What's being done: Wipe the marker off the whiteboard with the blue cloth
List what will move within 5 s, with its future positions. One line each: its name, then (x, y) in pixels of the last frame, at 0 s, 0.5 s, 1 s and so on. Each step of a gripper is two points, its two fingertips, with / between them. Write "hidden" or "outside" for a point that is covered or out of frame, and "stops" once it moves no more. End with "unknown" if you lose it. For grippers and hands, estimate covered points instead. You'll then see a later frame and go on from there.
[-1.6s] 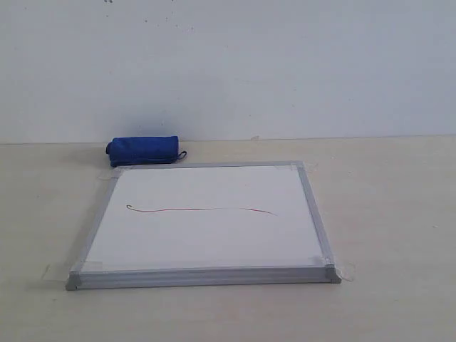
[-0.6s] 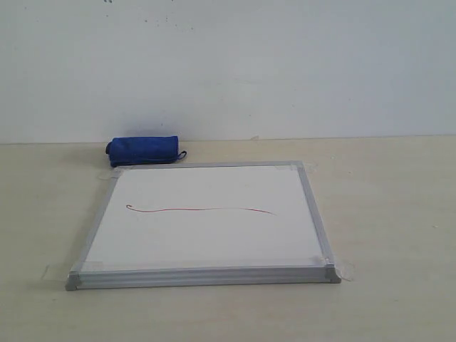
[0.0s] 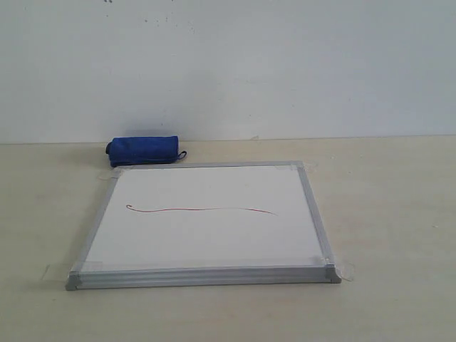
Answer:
rolled blue cloth: (143, 151) (143, 151) (143, 151) (143, 151) (143, 151) (143, 151) (143, 151) (143, 151) (142, 151) (137, 152) (135, 158)
robot's left gripper: outside (89, 79)/(91, 80) (134, 133)/(136, 135) (132, 129)/(143, 153) (138, 135)/(144, 161) (140, 130)/(143, 157) (143, 136)/(144, 160) (144, 141)/(145, 165) (143, 156)/(143, 158) (139, 140)/(139, 142) (133, 154)/(133, 156)

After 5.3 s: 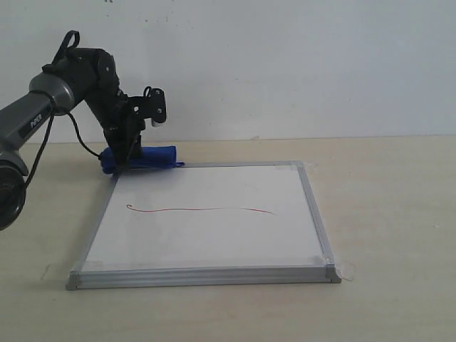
rolled blue cloth: (138, 159) (138, 164) (138, 164) (138, 164) (137, 163) (131, 146) (118, 132) (107, 185) (111, 209) (136, 205) (127, 204)
robot's left gripper: (139, 155)/(139, 157) (140, 147)/(141, 166) (141, 141)/(140, 173) (143, 149)/(142, 181) (142, 159)/(142, 178) (137, 150)/(138, 161) (116, 117)/(126, 123) (100, 156)/(113, 159) (116, 195)/(130, 196) (136, 205)/(149, 207) (164, 210)/(176, 216)

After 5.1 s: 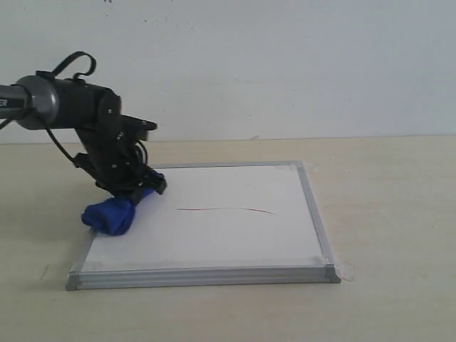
rolled blue cloth: (123, 204) (182, 217) (134, 208) (139, 208) (159, 212) (169, 216) (171, 217) (166, 216) (164, 213) (193, 217) (182, 214)
robot's left gripper: (132, 201)/(145, 206) (187, 216)/(199, 223) (125, 202)/(138, 205) (158, 210)/(170, 214) (131, 206)/(144, 209) (196, 220)/(208, 226) (207, 219)/(219, 223) (142, 207)/(156, 208) (199, 216)/(212, 219) (165, 206)/(178, 207) (218, 217)/(230, 221)

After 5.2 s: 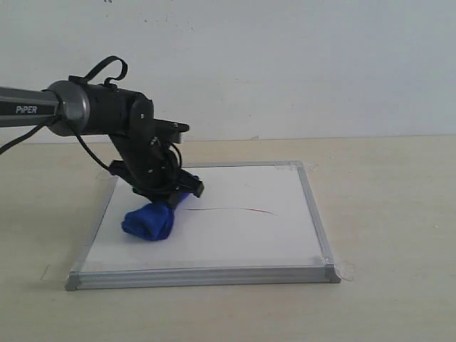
rolled blue cloth: (161, 210) (196, 217) (175, 214) (154, 211) (162, 213) (179, 215) (175, 211) (189, 207) (203, 207) (213, 207) (217, 204)
robot's left gripper: (164, 206)/(177, 209) (200, 215)/(211, 219) (146, 194)/(158, 198) (186, 209)/(197, 216) (152, 203)/(163, 209) (205, 220)/(215, 229) (164, 199)/(176, 204) (184, 197)/(195, 203) (225, 210)/(235, 219) (190, 196)/(201, 201) (227, 200)/(238, 208)

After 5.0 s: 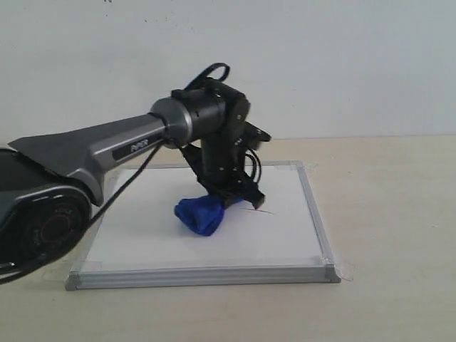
rolled blue cloth: (217, 204) (254, 205) (245, 200) (259, 206) (282, 215) (271, 211) (264, 209) (227, 202) (262, 205) (325, 207) (347, 197)
robot's left gripper: (227, 200)/(238, 208) (257, 197)/(268, 205) (228, 190)/(239, 196) (281, 215)/(292, 225) (257, 201)/(268, 209) (278, 209)/(289, 218) (239, 197)/(249, 204) (227, 198)/(238, 203) (272, 219)/(283, 222) (330, 205)/(344, 203) (347, 181)/(361, 174)

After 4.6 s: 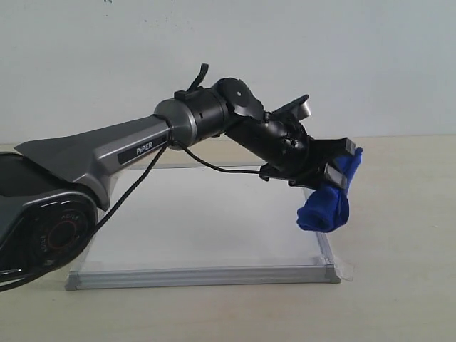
rolled blue cloth: (331, 192) (351, 199) (356, 201) (339, 198) (335, 201) (337, 208) (338, 214) (341, 216) (346, 216) stops
robot's left gripper: (336, 189)/(350, 186) (352, 184)/(366, 176) (360, 194)/(373, 185) (336, 192)/(349, 182) (331, 186)/(343, 176) (334, 200)/(346, 190) (333, 205)/(346, 196) (338, 208)/(350, 198) (331, 213)/(357, 193) (310, 191)/(341, 179) (246, 195)/(281, 201)

